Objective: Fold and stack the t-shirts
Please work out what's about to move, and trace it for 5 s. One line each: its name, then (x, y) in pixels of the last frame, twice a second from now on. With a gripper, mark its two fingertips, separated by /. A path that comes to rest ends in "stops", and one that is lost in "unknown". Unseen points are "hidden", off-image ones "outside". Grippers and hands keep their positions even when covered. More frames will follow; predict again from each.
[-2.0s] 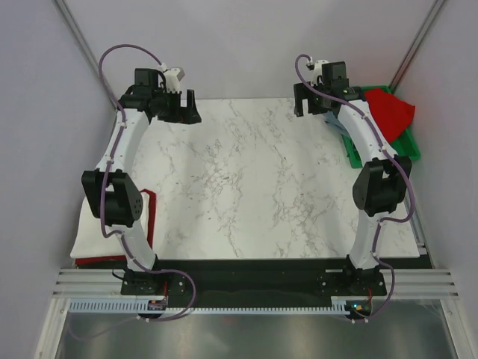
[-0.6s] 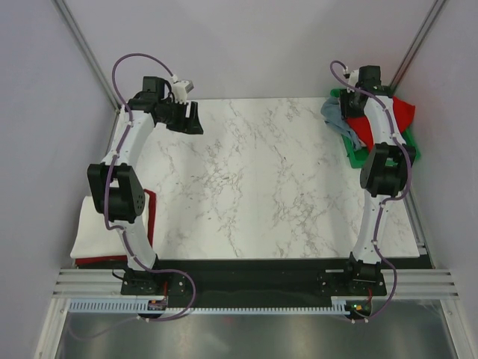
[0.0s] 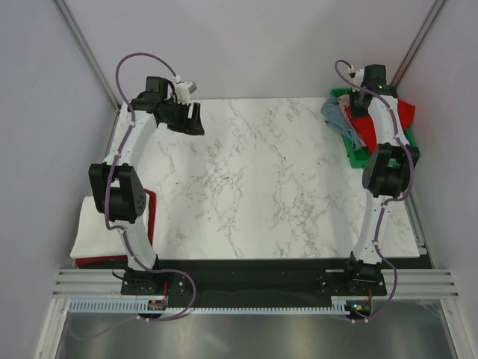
red t-shirt: (379, 118) (342, 101) (246, 145) (250, 164) (255, 179) (255, 179) (255, 179) (255, 179) (255, 178) (257, 176) (260, 175)
robot's left gripper: (189, 130)/(204, 134) (182, 126)/(198, 129) (176, 128)/(193, 130) (176, 135)/(191, 138) (191, 214)/(194, 222) (198, 227)/(199, 240) (198, 231)/(200, 243) (198, 232)/(200, 239) (195, 231)/(195, 231) (185, 208)/(185, 208) (185, 197)/(185, 197)
robot's right gripper: (354, 117)/(354, 117) (336, 73)/(336, 73) (295, 55)/(295, 55) (294, 117)/(300, 112) (295, 136)/(304, 127) (293, 146)/(301, 137) (294, 147)/(302, 139) (296, 147)/(303, 139) (298, 149)/(305, 140) (300, 171)/(306, 161) (303, 178)/(307, 172)

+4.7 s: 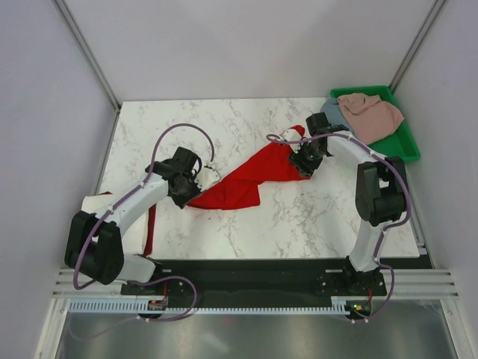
robot's left gripper: (185, 203)/(185, 203) (182, 192)/(182, 192) (162, 144)/(162, 144) (183, 135)/(183, 135) (181, 133)/(181, 133) (187, 139)/(187, 139) (187, 140)/(187, 140) (188, 143)/(188, 143) stops
robot's right gripper: (301, 176)/(308, 166) (307, 173)/(307, 173) (321, 117)/(321, 117) (300, 126)/(306, 122) (310, 177)/(314, 173) (315, 184)/(319, 181) stops

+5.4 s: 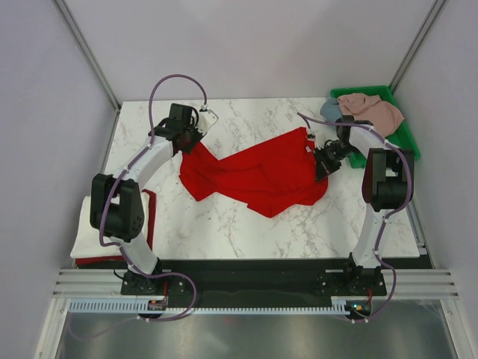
red t-shirt: (259, 173) (261, 172) (244, 173) (227, 175) (228, 174) (244, 173) (260, 180) (260, 180) (259, 180) (257, 179) (259, 170)
robot's left gripper: (190, 145)/(190, 145) (186, 142)/(186, 142) (158, 104)/(158, 104) (174, 146)/(174, 146) (214, 163)/(214, 163) (237, 163)/(237, 163) (249, 169)/(249, 169) (249, 169)/(249, 169) (249, 168)/(249, 168) (238, 167)/(238, 167) (188, 130)/(188, 130)
robot's right gripper: (316, 180)/(316, 180) (316, 157)/(316, 157) (348, 73)/(348, 73) (317, 135)/(325, 132) (282, 146)/(288, 143) (279, 143)/(285, 141) (290, 148)/(297, 146) (294, 158)/(300, 156) (297, 161)/(299, 160) (298, 152)/(298, 152) (332, 90)/(332, 90)

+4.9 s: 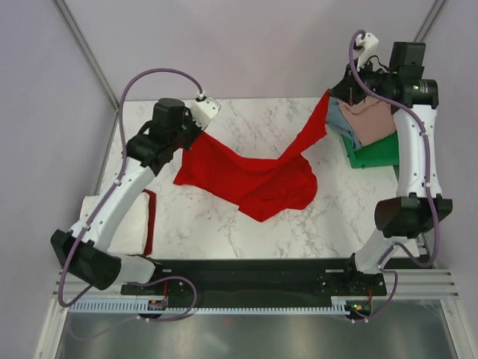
red t-shirt: (258, 171) (269, 163) (272, 182) (275, 202) (276, 197) (263, 189) (251, 181) (250, 166) (267, 141) (284, 119) (270, 154)
robot's left gripper: (193, 131)/(193, 131) (154, 129)/(154, 129) (92, 138)/(92, 138) (52, 156)/(52, 156) (137, 108)/(137, 108) (178, 132)/(178, 132) (178, 125)/(178, 125) (174, 113)/(174, 113) (157, 86)/(157, 86) (123, 118)/(123, 118) (75, 106)/(75, 106)
robot's right gripper: (329, 93)/(329, 93) (359, 84)/(359, 84) (423, 98)/(423, 98) outside (433, 46)/(433, 46) (347, 100)/(347, 100) (322, 95)/(322, 95) (316, 75)/(316, 75) (347, 46)/(347, 46) (417, 57)/(417, 57) outside

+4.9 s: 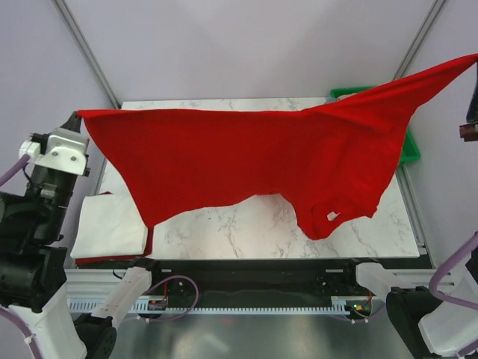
red t-shirt: (270, 153) (267, 166) (265, 119) (265, 145) (262, 168) (252, 188) (250, 184) (249, 173) (259, 145) (276, 155) (271, 192)
robot's left gripper: (81, 109)/(81, 109) (109, 84)/(109, 84) (82, 93)/(82, 93) (38, 97)/(38, 97) (123, 86)/(123, 86) (175, 133)/(175, 133) (180, 132)/(180, 132) (179, 127)/(179, 127) (144, 89)/(144, 89) (96, 122)/(96, 122) (69, 104)/(69, 104)
robot's right gripper: outside (453, 12)/(453, 12) outside outside (416, 33)/(416, 33) (332, 96)/(332, 96) (314, 95)/(314, 95) (314, 91)/(314, 91) (369, 40)/(369, 40) (467, 88)/(467, 88) outside

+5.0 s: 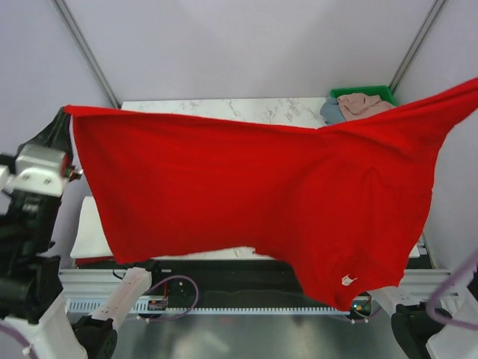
red t-shirt: (273, 190) (256, 212) (252, 203) (248, 195) (251, 136) (278, 143) (276, 193) (256, 229) (248, 225) (249, 208) (248, 196)
robot's left gripper: (70, 104)/(70, 104) (180, 152)/(180, 152) (190, 154)/(190, 154) (183, 133)/(183, 133) (156, 84)/(156, 84) (111, 124)/(111, 124) (47, 127)/(47, 127) (170, 130)/(170, 130) (186, 145)/(186, 145) (180, 129)/(180, 129) (175, 124)/(175, 124)
robot's right gripper: outside (341, 128)/(341, 128) (320, 127)/(320, 127) (314, 101)/(314, 101) (349, 51)/(349, 51) (454, 87)/(454, 87) outside (358, 113)/(358, 113) (320, 140)/(320, 140) (312, 98)/(312, 98) (304, 98)/(304, 98)

